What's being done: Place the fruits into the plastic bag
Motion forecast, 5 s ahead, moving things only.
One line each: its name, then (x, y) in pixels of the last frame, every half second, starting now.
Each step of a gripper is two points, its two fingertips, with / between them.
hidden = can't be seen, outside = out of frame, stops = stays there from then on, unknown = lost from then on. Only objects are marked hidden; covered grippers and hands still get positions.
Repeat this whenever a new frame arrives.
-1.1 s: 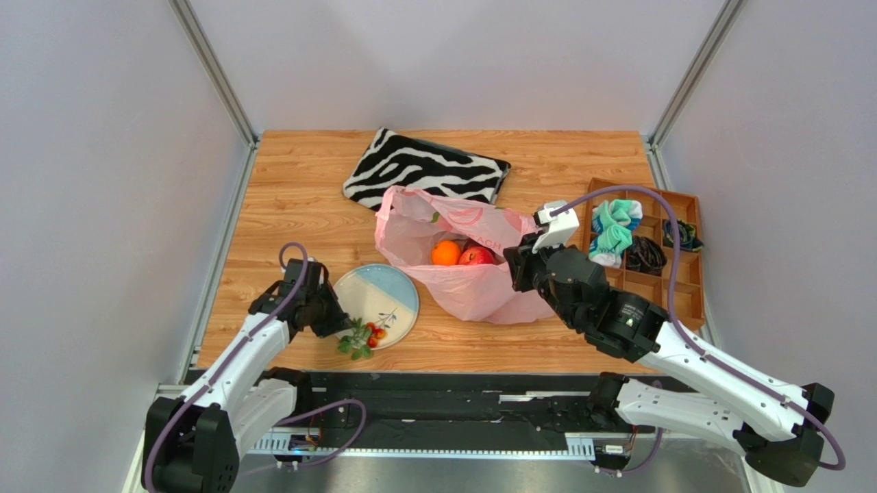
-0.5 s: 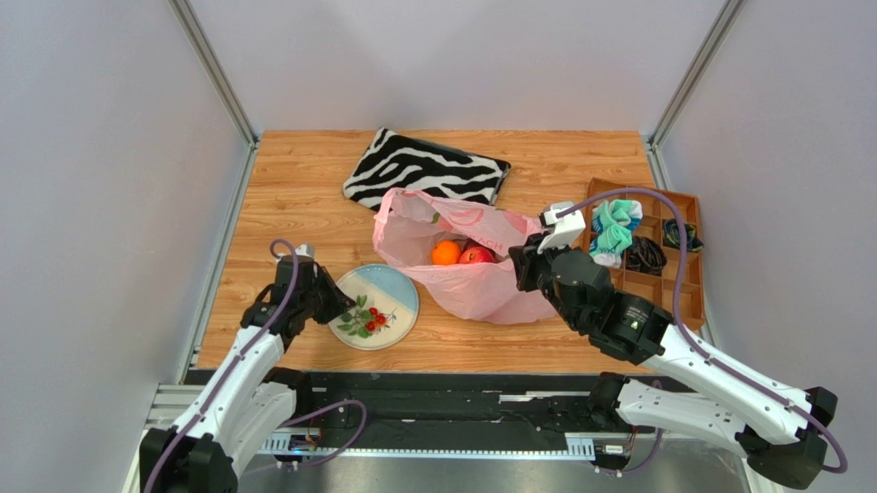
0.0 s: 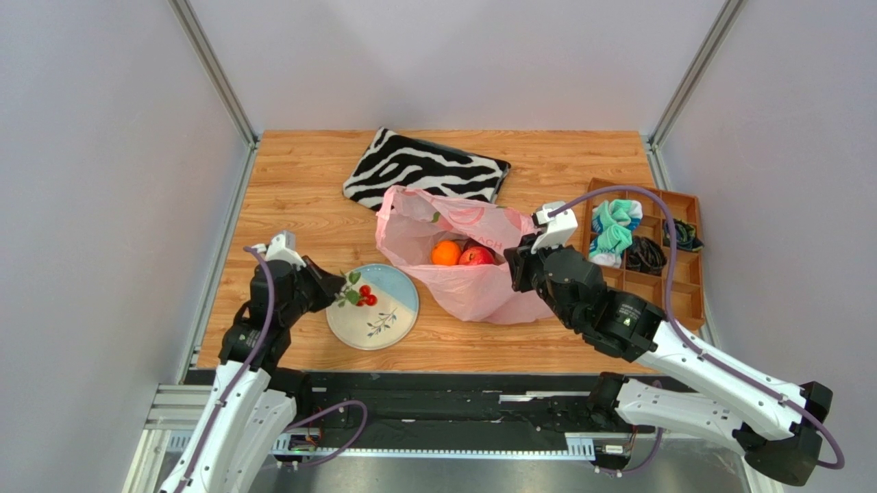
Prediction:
red berry sprig with green leaves: (358, 292) (328, 229) (402, 189) (453, 213) (448, 236) (449, 250) (456, 255) (448, 258) stops
robot's left gripper: (343, 279)/(343, 279) (319, 206)/(319, 206) (405, 159)/(405, 159) (455, 190)/(455, 190) (444, 218)/(444, 218) (449, 233)/(449, 233) (457, 249)/(460, 250) (451, 240)/(480, 254) (383, 166)/(423, 181) (370, 223)/(403, 234) (409, 215)/(409, 215)
robot's right gripper: (506, 251)/(506, 251) (507, 251)/(507, 251) (507, 251)/(507, 251) (512, 251)/(512, 251) (513, 251)/(513, 251) (513, 251)/(513, 251) (514, 252)/(514, 252) (514, 252)/(514, 252) (509, 254)/(509, 254) (508, 255)/(508, 255) (517, 228)/(517, 228)

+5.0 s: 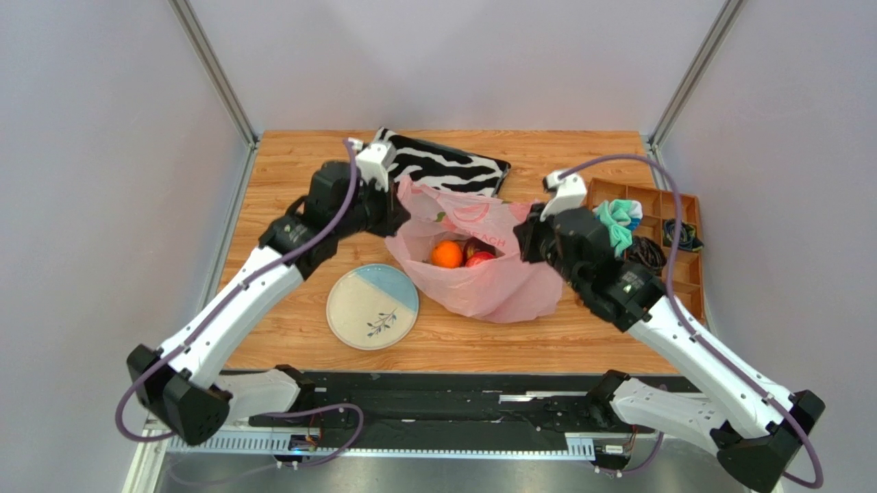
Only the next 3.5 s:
pink plastic bag: (476, 252) (505, 198) (500, 224) (501, 235) (503, 237) (505, 240) stops
robot's left gripper: (409, 215)/(409, 215) (437, 101)/(437, 101) (451, 157)/(451, 157) (445, 175)/(452, 176) (420, 164)/(450, 172) (366, 163)/(399, 165) (322, 186)/(362, 192) (313, 197)/(355, 202)
robot's right gripper: (517, 228)/(517, 228) (579, 124)/(579, 124) (568, 167)/(568, 167) (556, 177)/(559, 178) (547, 182)/(577, 185) (578, 198)/(614, 204) (594, 217)/(630, 226) (597, 221)/(633, 230)

